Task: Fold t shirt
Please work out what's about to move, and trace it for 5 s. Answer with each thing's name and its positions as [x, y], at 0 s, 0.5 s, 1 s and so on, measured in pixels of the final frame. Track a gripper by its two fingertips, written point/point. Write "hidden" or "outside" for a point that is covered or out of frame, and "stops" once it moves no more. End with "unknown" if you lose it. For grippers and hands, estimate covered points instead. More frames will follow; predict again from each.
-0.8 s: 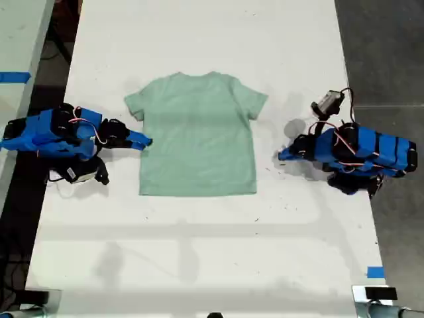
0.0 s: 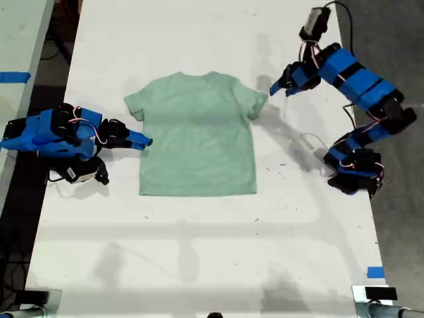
robot's right gripper: [285, 90]/[295, 93] [275, 90]/[285, 92] [274, 84]/[284, 87] [269, 97]/[274, 98] [238, 96]/[240, 96] [216, 123]/[221, 123] [243, 97]/[244, 97] [273, 148]/[274, 148] [282, 154]/[283, 154] stops

